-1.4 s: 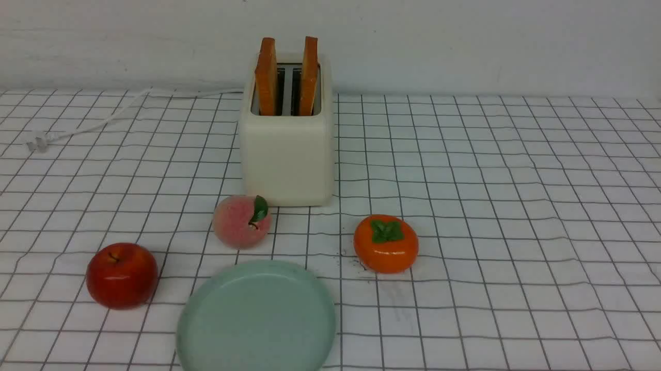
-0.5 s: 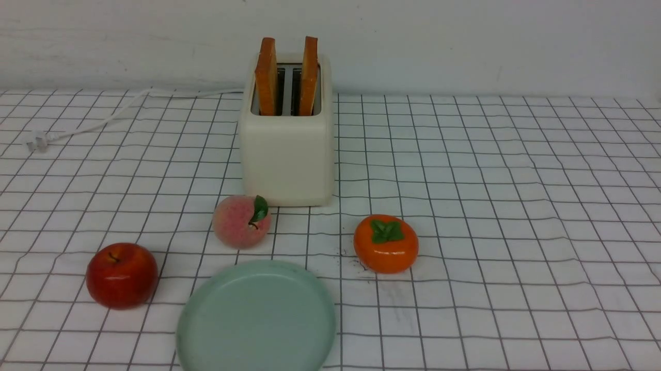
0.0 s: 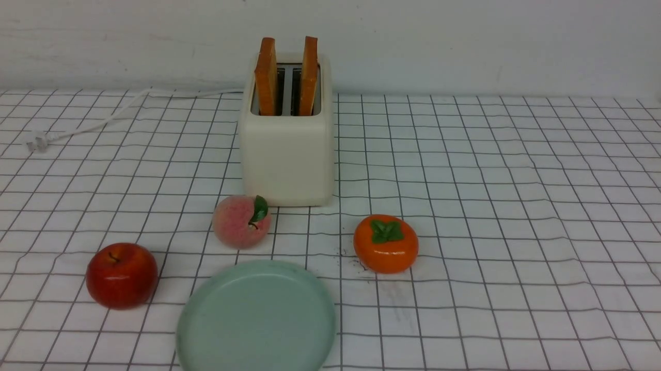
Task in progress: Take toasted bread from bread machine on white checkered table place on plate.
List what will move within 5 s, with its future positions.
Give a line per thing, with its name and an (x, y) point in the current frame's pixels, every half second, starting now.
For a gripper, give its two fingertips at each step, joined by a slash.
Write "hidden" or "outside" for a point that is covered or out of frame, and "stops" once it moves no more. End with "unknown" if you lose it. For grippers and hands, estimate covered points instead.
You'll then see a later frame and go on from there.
toasted bread slice: (266, 85) (266, 85) (266, 85) (266, 85) (266, 85) (266, 85) (271, 83) (296, 31) (242, 201) (259, 302) (271, 318)
robot's left gripper: outside outside outside (108, 100)/(108, 100) (230, 81)/(241, 82) (254, 45)/(292, 45) (269, 61)/(282, 61) outside (242, 137)/(251, 137) (251, 283)/(259, 282) (273, 276)/(281, 275)
robot's right gripper: outside outside outside outside (639, 140)/(640, 139) (636, 151)/(638, 150) (635, 155)/(637, 154) (637, 149)/(639, 148) (648, 173)/(650, 172) (646, 188)/(647, 187) (643, 202)/(645, 200)

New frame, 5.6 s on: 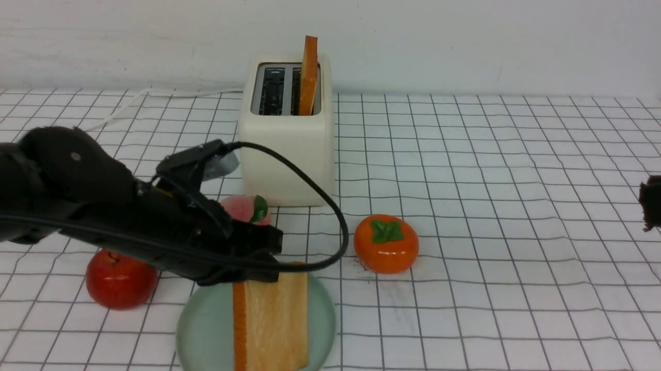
toasted bread slice: (271, 323) (269, 335) (259, 348) stops
toasted bread slice: (309, 83) (309, 83) (309, 83) (309, 83) (309, 83) (309, 83) (309, 83) (308, 81) (334, 35) (375, 115) (303, 254)
robot's left gripper: (267, 273)/(274, 272) (243, 293)/(267, 294) (209, 228)/(255, 238) (217, 146)/(217, 146) (130, 94)/(130, 94) (42, 172)/(42, 172) (50, 186)/(50, 186) (50, 187)/(50, 187) (52, 191)/(52, 191) (76, 270)/(76, 270) (71, 289)/(71, 289)
robot's right gripper: (643, 199)/(645, 197) (642, 200)/(645, 197) (642, 200)/(645, 197) (645, 180)/(646, 179) (456, 147)/(457, 147) (312, 78)/(335, 75) (295, 80)/(332, 78) (307, 73)/(320, 72) (325, 11)/(336, 11) (409, 19)/(422, 14) (300, 266)/(309, 265)

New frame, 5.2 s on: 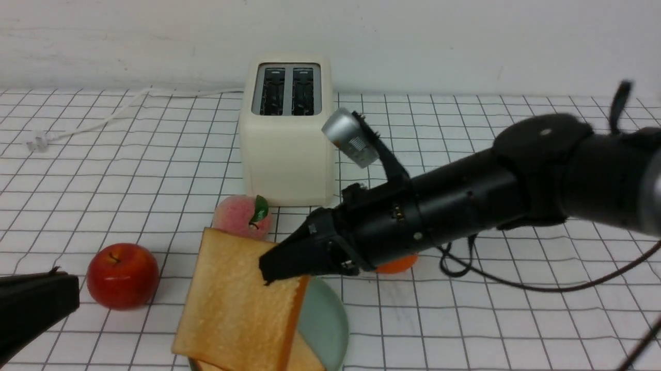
toasted bread slice: (243, 303) (251, 325) (266, 337) stops
robot's left gripper: (71, 288)/(71, 288) (71, 287)/(71, 287) (68, 271)/(68, 271) (8, 259)/(8, 259) (6, 336)/(6, 336) (39, 360)/(39, 360) stops
robot's right gripper: (263, 268)/(271, 269) (267, 293)/(288, 297) (340, 266)/(370, 260) (607, 271)/(616, 268) outside outside outside outside outside outside outside

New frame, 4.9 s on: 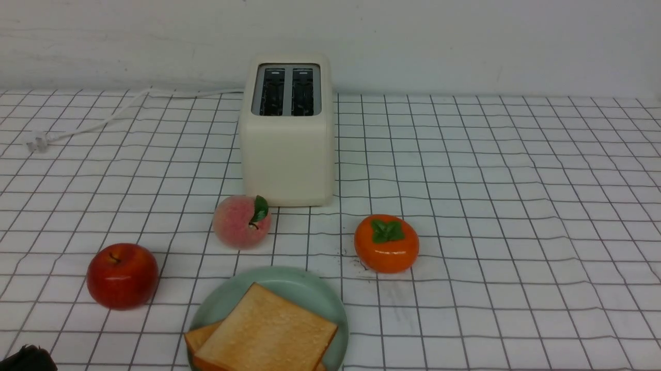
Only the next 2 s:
robot's left gripper: (39, 361)/(42, 363) (33, 355)/(38, 357) outside outside outside

